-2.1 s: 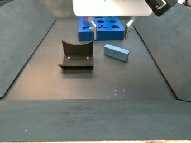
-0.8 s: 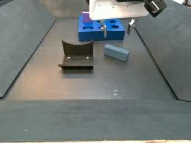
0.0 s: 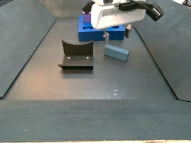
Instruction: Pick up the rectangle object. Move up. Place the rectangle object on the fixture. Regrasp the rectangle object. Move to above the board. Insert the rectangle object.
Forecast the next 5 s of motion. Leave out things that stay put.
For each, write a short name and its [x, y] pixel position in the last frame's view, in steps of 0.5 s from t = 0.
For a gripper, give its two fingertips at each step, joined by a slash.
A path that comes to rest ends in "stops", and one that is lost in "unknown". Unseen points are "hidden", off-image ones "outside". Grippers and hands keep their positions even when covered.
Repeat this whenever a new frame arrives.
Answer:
light blue rectangular block: [117, 53] [117, 53] [117, 53] [116, 53] [116, 53] [117, 53] [118, 53] [119, 53] [118, 51] [119, 44] [121, 33]
gripper: [108, 43]/[125, 38] [109, 47]/[123, 40] [109, 49]/[121, 41] [109, 53]/[121, 45] [109, 56]/[121, 48] [111, 58]/[122, 49] [115, 58]/[120, 54] [115, 58]/[120, 55] [114, 57]/[119, 53] [115, 49]/[121, 46] [116, 40]/[122, 36]

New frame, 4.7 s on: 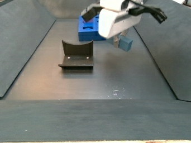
light blue rectangular block: [119, 41] [122, 28] [124, 15] hidden hidden hidden [90, 1] [84, 7] [78, 13] [76, 24] [76, 40]
gripper: [116, 46]/[121, 42] [117, 35]/[123, 31] [120, 21]/[126, 18] [113, 6]/[120, 4] outside outside [84, 0]/[94, 1] [77, 9]/[88, 9] [71, 16]/[83, 16] [71, 28]/[83, 28] [72, 46]/[82, 46]

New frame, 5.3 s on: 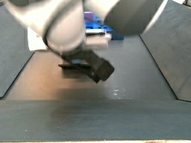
gripper: [72, 53]/[82, 52] [66, 53]/[87, 52] [62, 40]/[86, 39] [60, 24]/[85, 22] [62, 5]/[87, 3] [63, 5]/[87, 2] [63, 6]/[87, 2] stops

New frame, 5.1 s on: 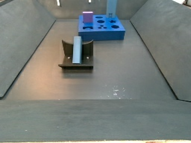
light blue rectangular block: [77, 50] [77, 50] [77, 50] [77, 50] [77, 50] [77, 50] [77, 50] [79, 48] [79, 37] [77, 19] [76, 5]
gripper: [62, 6]/[88, 3] [62, 5]/[88, 3] [62, 3]/[89, 2] [63, 7]/[89, 5] [67, 29]/[91, 26] [68, 43]/[90, 41] [68, 49]/[89, 47] [75, 51]/[84, 50] [74, 36]/[84, 34] [71, 18]/[82, 17] outside

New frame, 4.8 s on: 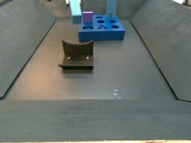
light blue rectangular block: [76, 8] [77, 1] [90, 0] [102, 0] [103, 0] [103, 0] [103, 0] [103, 0] [102, 0] [101, 0] [101, 0]
gripper: [68, 4]/[80, 4] outside outside outside outside outside outside outside outside outside outside

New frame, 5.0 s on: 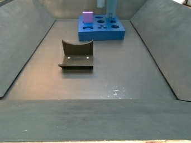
light blue rectangular block: [101, 0] [99, 0] [96, 0] [95, 0] [94, 1] [92, 3] [91, 4] [89, 5] [85, 6] [83, 7] [83, 7]
gripper: outside outside outside outside outside/[98, 1] [92, 1]/[95, 3] [90, 2]/[91, 4] [89, 2]/[90, 5] [86, 3]/[86, 6] [84, 3]/[84, 6] [84, 3]/[84, 5]

